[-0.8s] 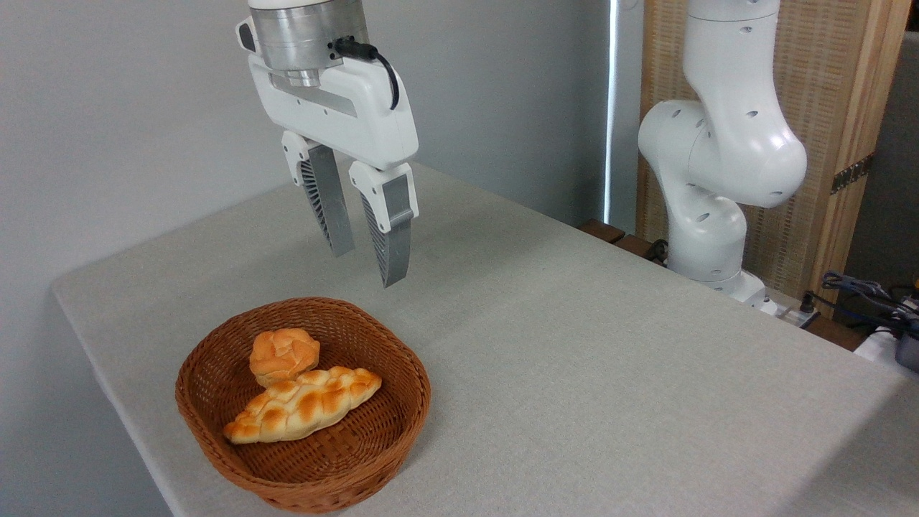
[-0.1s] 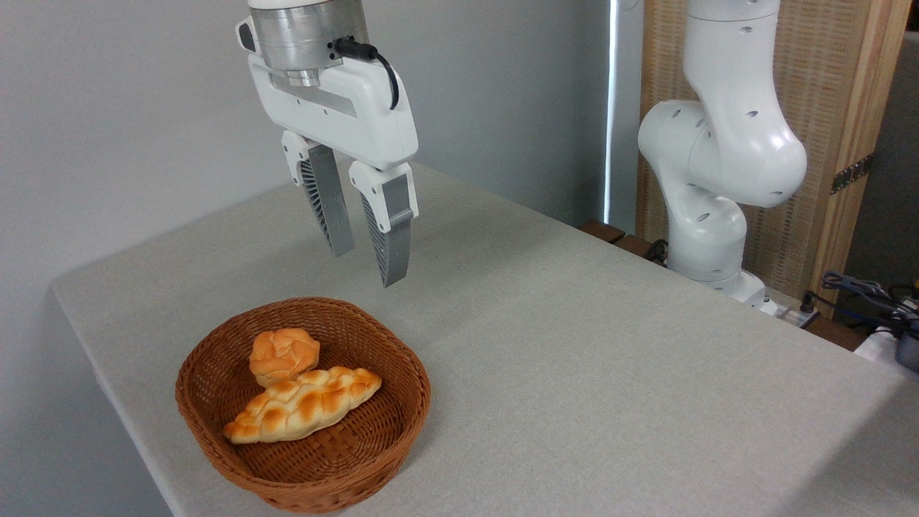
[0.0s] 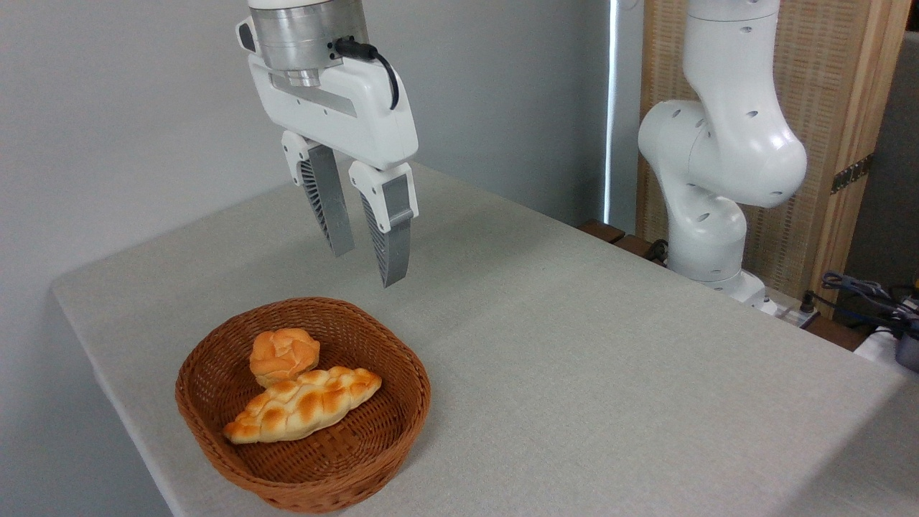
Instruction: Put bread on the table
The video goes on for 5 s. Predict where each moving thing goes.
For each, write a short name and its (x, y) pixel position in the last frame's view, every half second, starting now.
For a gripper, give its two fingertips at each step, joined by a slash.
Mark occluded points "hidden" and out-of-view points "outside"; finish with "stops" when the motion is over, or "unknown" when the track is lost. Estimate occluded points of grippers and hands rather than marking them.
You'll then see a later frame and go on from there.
round orange bread roll: (284, 358) (284, 358) (284, 358) (284, 358) (284, 358) (284, 358) (284, 358) (283, 357) (283, 356) (283, 352) (286, 329)
robot gripper: (343, 254)/(395, 283) (317, 257)/(365, 288) (293, 262)/(336, 296) (279, 278)/(314, 316) (265, 294)/(293, 336) (273, 314)/(293, 355) (279, 331)/(292, 370) (278, 340)/(286, 376) (281, 347)/(287, 377) (281, 346)/(286, 369) (281, 317)/(286, 339)

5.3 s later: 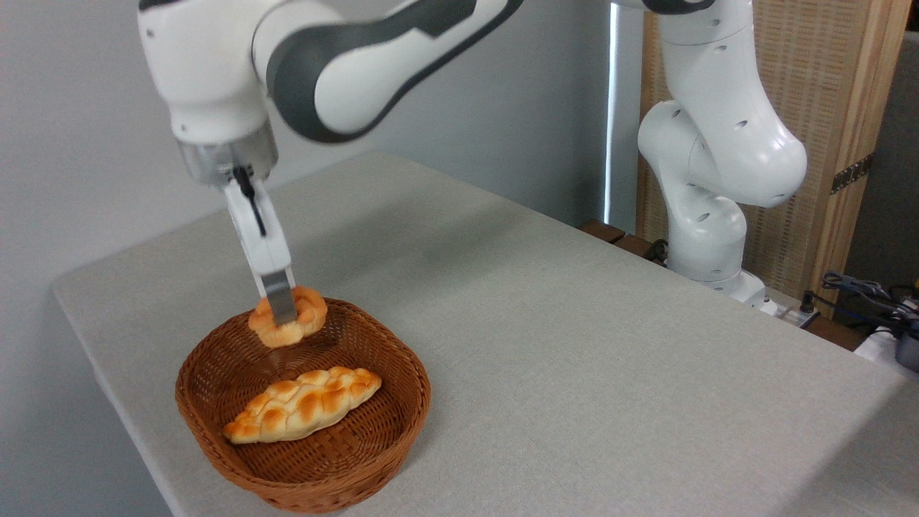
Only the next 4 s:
round orange bread roll: (287, 316) (358, 270) (414, 277) (421, 285) (428, 294) (434, 300) stops
robot gripper: (280, 300)/(286, 322) (349, 258)/(358, 274) (398, 266)/(409, 284) (389, 260)/(402, 283) (379, 254)/(394, 281) (363, 245)/(384, 276) (324, 227)/(370, 260) stops

